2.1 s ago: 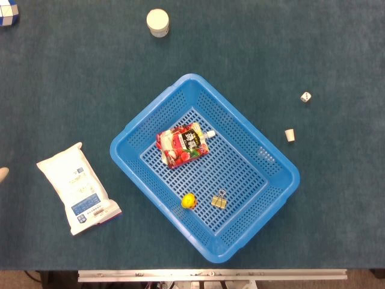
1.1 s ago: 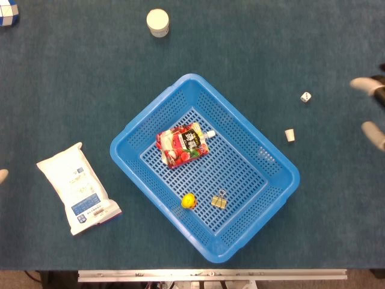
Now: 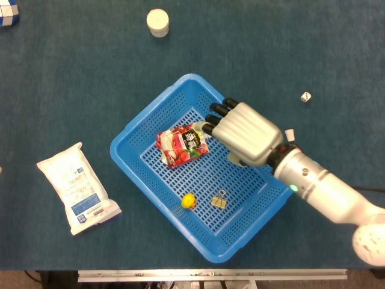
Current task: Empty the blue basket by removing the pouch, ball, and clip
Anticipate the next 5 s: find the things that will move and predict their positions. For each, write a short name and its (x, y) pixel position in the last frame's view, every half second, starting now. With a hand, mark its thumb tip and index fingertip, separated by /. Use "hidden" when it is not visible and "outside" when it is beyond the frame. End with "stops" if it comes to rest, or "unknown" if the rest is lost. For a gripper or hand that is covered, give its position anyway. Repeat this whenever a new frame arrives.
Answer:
blue plastic basket: (205, 168) (205, 168) (205, 168) (212, 163) (225, 155) stops
red drink pouch: (183, 144) (183, 144) (183, 144) (190, 139) (203, 131) (203, 131) (203, 132) (202, 138) (202, 139) (204, 143) (207, 149)
yellow ball-like toy duck: (189, 201) (189, 201) (189, 201) (192, 195) (205, 185) stops
yellow binder clip: (220, 200) (220, 200) (220, 200) (222, 197) (232, 191) stops
right robot hand: (230, 156)/(195, 126) (215, 164)/(181, 137) (244, 160)/(209, 132) (262, 155)/(230, 128) (262, 152)/(232, 124) (227, 150)/(197, 125) (218, 143)/(192, 119) (215, 152)/(191, 133) (213, 150)/(183, 122) (212, 154)/(179, 126) (219, 165)/(181, 134)

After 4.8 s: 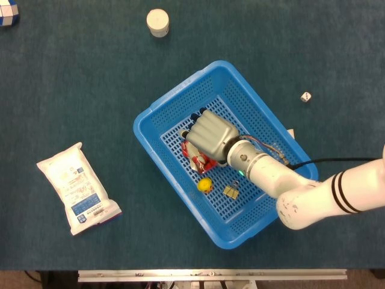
red drink pouch: (207, 149) (208, 149) (207, 148) (206, 141) (252, 85) (294, 62) (302, 84) (311, 91) stops
right robot hand: (220, 163)/(181, 133) (217, 168)/(181, 134) (216, 165)/(182, 133) (216, 158)/(183, 128) (261, 105)/(233, 66) (303, 82)/(281, 39) (296, 92)/(264, 47) (255, 134)/(222, 102) (229, 171)/(199, 148) (219, 189)/(192, 168) (212, 192)/(188, 173)

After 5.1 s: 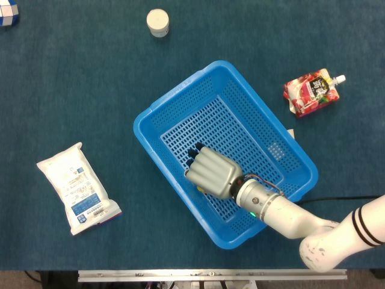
yellow ball-like toy duck: (205, 185) hidden hidden hidden (226, 136) (305, 86) (297, 105) (271, 135) hidden (274, 138) (274, 138)
right robot hand: (211, 192)/(187, 174) (209, 192)/(185, 175) (208, 192)/(189, 179) (207, 189)/(187, 174) (235, 142)/(212, 120) (313, 95)/(297, 66) (304, 113)/(286, 87) (283, 116)/(257, 83) (241, 158)/(211, 140) (232, 191)/(206, 181) (233, 199)/(208, 191)

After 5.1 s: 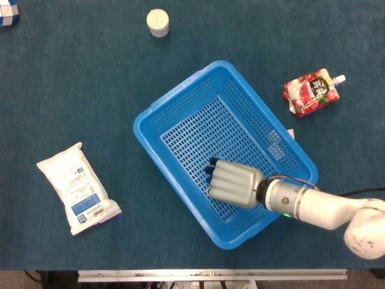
right robot hand: (233, 199)/(209, 191) (230, 194)/(208, 184) (223, 186)/(204, 175) (223, 184)/(203, 171) (223, 185)/(206, 174) (220, 181)/(201, 167) (216, 180)/(198, 165) (213, 181)/(200, 172) (211, 181)/(202, 175) stops

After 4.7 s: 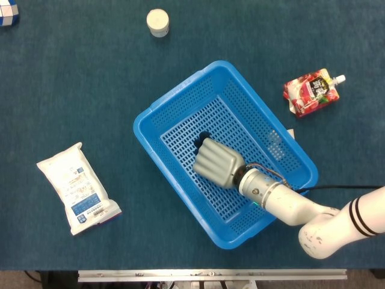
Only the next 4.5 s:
yellow binder clip: hidden hidden hidden hidden (312, 87) (312, 91) (310, 96) (311, 99) stops
right robot hand: (211, 180)/(203, 175) (210, 179)/(203, 174) (211, 169)/(202, 163) (275, 120)/(265, 108) (316, 92)/(306, 79) (324, 97)/(307, 70) (325, 101)/(295, 49) (383, 92)/(368, 28) outside outside

